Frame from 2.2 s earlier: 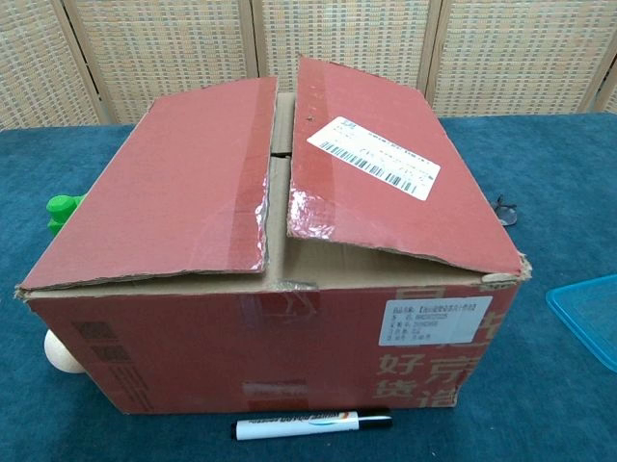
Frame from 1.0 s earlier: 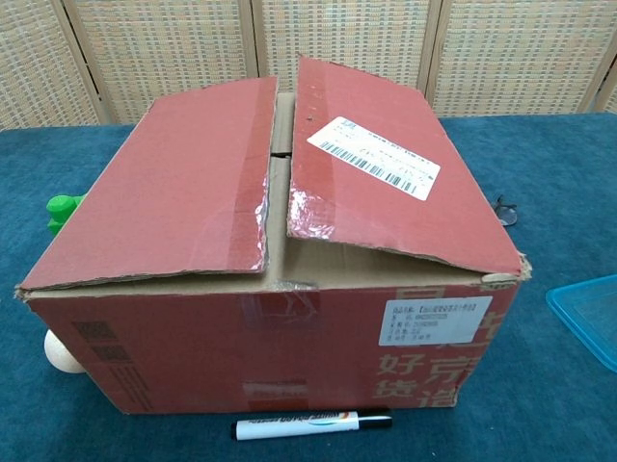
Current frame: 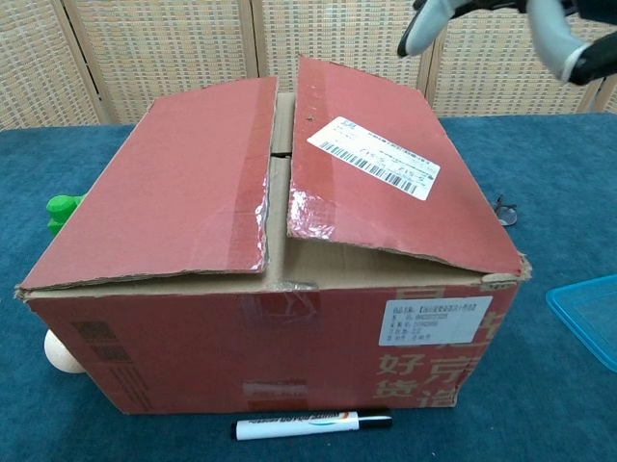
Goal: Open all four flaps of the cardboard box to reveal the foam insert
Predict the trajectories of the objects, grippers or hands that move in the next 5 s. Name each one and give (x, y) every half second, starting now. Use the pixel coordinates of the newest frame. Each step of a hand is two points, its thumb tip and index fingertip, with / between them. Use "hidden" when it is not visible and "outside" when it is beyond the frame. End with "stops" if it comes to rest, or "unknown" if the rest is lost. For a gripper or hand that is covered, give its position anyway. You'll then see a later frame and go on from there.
red cardboard box: (278, 248) (278, 248) (278, 248) (278, 248) (279, 248) (281, 245) (285, 239) (291, 234) (297, 235) (292, 249) (285, 252)
right robot hand: (540, 0)/(411, 52) (422, 38)/(330, 99) (359, 56)/(287, 115) (339, 64)/(277, 124) (343, 60)/(295, 128) (359, 14)/(321, 92) (412, 0)/(372, 43) (458, 0)/(416, 12) outside outside outside

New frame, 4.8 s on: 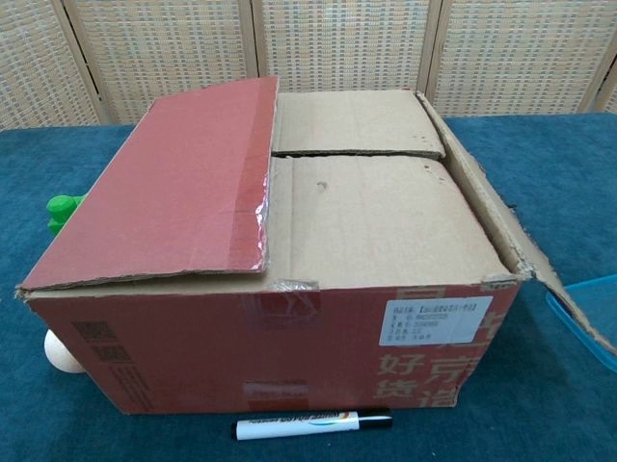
red cardboard box: (285, 252) (283, 252) (283, 252) (283, 252) (283, 252) (283, 252) (283, 252) (283, 252) (282, 251) (276, 248) (257, 237)
left robot hand: outside (6, 19)/(58, 0) (73, 40)/(149, 16) (188, 42)/(256, 74) (279, 65)/(324, 127) (294, 102)/(312, 166) (289, 110)/(287, 171) (266, 86)/(266, 148) (232, 49)/(237, 110) (167, 3)/(175, 66) (96, 0)/(108, 32)

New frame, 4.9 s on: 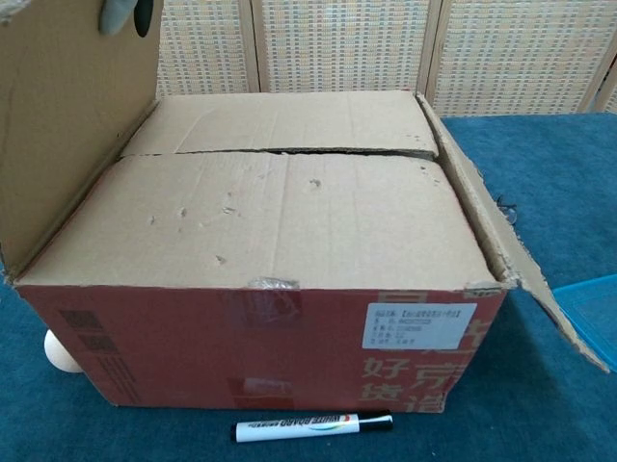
red cardboard box: (258, 237) (253, 239) (259, 246) (262, 250) (262, 250) (262, 250) (262, 250) (262, 250) (264, 239) (264, 228) (264, 227)
left robot hand: (96, 0)/(108, 32) outside outside (62, 52)/(114, 38) (123, 130)/(180, 43) (153, 156)/(212, 64) (168, 163)/(221, 71) (174, 145)/(219, 52) (166, 78)/(203, 10) outside (191, 23)/(227, 0)

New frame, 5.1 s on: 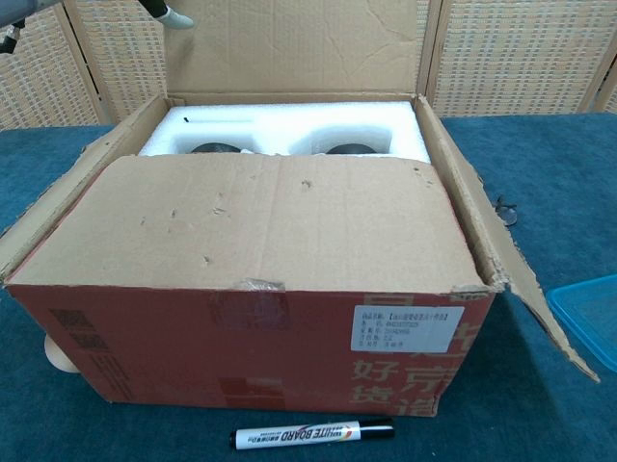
red cardboard box: (264, 227) (262, 250) (262, 250) (262, 250) (262, 250) (262, 250) (261, 249) (260, 240) (257, 220) (261, 214) (265, 221)
left robot hand: (191, 23)/(227, 0) (191, 16)/(227, 0) outside (171, 43)/(185, 108) (163, 94)/(181, 155) (161, 96)/(180, 156) (155, 73)/(182, 130) (137, 37)/(180, 89) (96, 0)/(166, 38) outside outside

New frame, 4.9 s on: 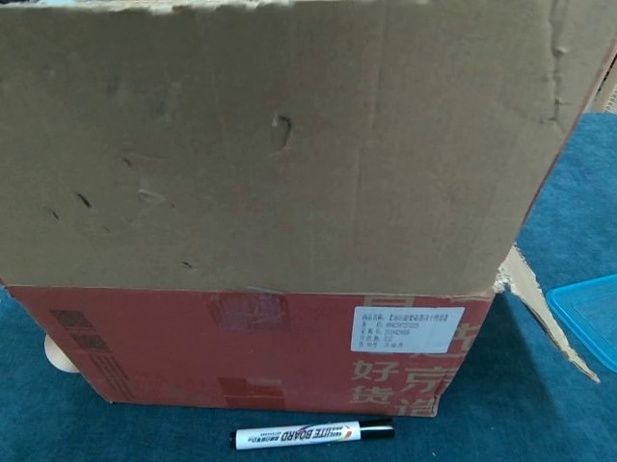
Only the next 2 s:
red cardboard box: (265, 214) (262, 250) (262, 279) stops
left robot hand: outside (0, 115)/(0, 171) (31, 8)/(111, 123) (9, 9)/(33, 94) outside

